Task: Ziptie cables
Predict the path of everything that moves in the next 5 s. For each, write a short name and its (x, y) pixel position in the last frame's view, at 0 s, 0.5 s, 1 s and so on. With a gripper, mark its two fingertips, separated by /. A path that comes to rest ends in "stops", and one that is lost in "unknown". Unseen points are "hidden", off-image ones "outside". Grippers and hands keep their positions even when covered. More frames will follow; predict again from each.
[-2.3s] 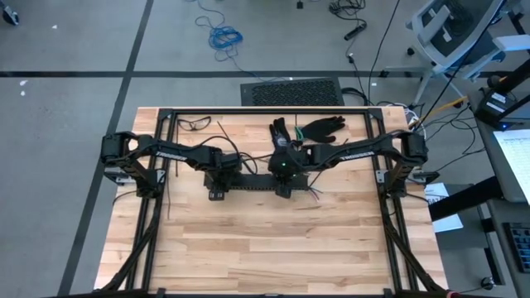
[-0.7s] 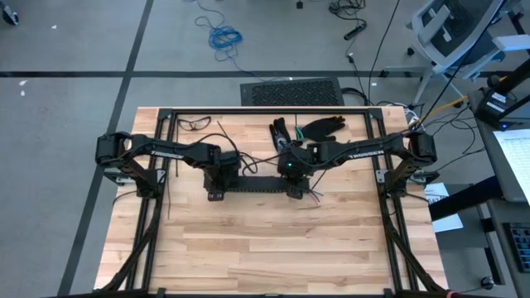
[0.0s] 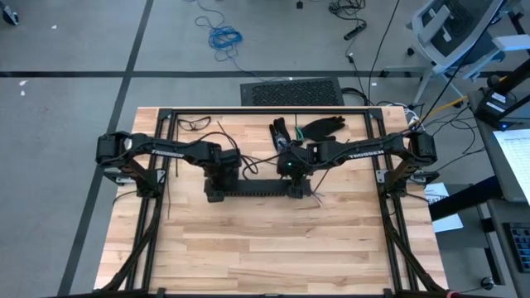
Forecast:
black slotted cable duct: (258, 187) (266, 182) (263, 186) (270, 185) (277, 183) stops
multicoloured wire bundle: (316, 195) (322, 191) (320, 195) (327, 194) (334, 192) stops
black zip tie: (330, 166) (334, 162) (334, 164) (337, 162) (340, 160) (340, 160) (340, 160) (340, 160) (340, 160) (333, 157) (332, 156)
robot's left gripper: (223, 186)/(222, 197) (232, 178)/(232, 190) (228, 184)/(228, 196) (245, 179)/(244, 191) (239, 178)/(241, 194) (249, 158)/(247, 179) (255, 153)/(257, 174) (249, 149)/(254, 167) (231, 155)/(236, 173) (224, 160)/(228, 177) (218, 162)/(222, 180)
robot's right gripper: (284, 185)/(285, 173) (284, 184)/(285, 172) (284, 184)/(284, 172) (284, 183)/(285, 171) (284, 182)/(285, 170) (284, 169)/(287, 157) (329, 144)/(329, 144) (342, 166)/(342, 166) (336, 184)/(336, 184) (331, 180)/(331, 180) (329, 179)/(329, 179)

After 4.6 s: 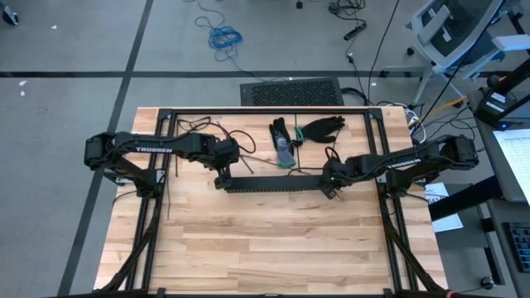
black slotted cable duct: (277, 184) (277, 184) (277, 184) (278, 183) (279, 182) (279, 181) (279, 182) (279, 182) (279, 186) (280, 192) (280, 200)
multicoloured wire bundle: (334, 192) (334, 192) (334, 192) (336, 191) (338, 190) (338, 190) (337, 191) (336, 192) (337, 193) (338, 194) (339, 209)
black zip tie: (235, 148) (235, 148) (235, 148) (235, 148) (235, 148) (235, 148) (235, 148) (235, 148) (236, 151) (237, 156) (237, 160)
robot's left gripper: (224, 160)/(229, 177) (211, 159)/(215, 177) (214, 165)/(218, 183) (221, 165)/(226, 182) (223, 165)/(228, 182) (223, 165)/(228, 182) (220, 162)/(225, 180) (216, 148)/(222, 165) (240, 146)/(247, 162) (244, 166)/(250, 181) (243, 173)/(248, 190)
robot's right gripper: (331, 180)/(331, 180) (329, 179)/(329, 179) (329, 178)/(329, 178) (329, 178)/(329, 178) (329, 178)/(329, 178) (328, 178)/(328, 178) (330, 180)/(330, 180) (345, 168)/(345, 168) (324, 159)/(324, 159) (310, 167)/(310, 167) (307, 184)/(307, 184)

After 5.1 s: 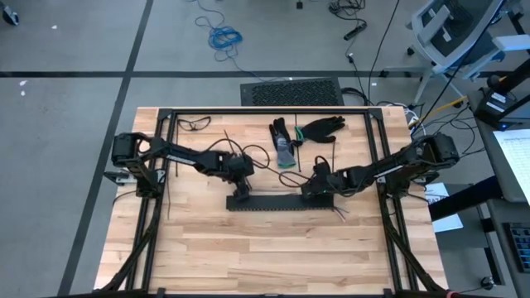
robot's left gripper: (243, 174)/(248, 190) (255, 155)/(261, 173) (245, 127)/(249, 143) (224, 149)/(225, 161) (216, 150)/(220, 163) (212, 143)/(219, 157) (216, 152)/(222, 169) (217, 155)/(221, 170) (213, 164)/(215, 170) (215, 196)/(215, 196) (215, 183)/(215, 184)
robot's right gripper: (307, 186)/(307, 186) (300, 171)/(300, 171) (292, 125)/(292, 125) (292, 132)/(292, 132) (300, 162)/(300, 162) (333, 164)/(333, 164) (322, 181)/(322, 181) (324, 178)/(324, 178) stops

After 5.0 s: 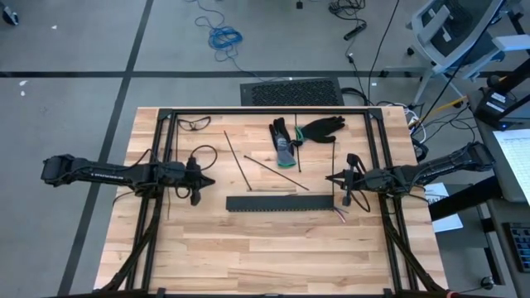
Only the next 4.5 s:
robot's left gripper: (215, 183)/(215, 184) (215, 176)/(215, 176) (211, 171)/(211, 171) stops
robot's right gripper: (325, 177)/(325, 177) (331, 168)/(331, 168) (336, 163)/(336, 163) stops

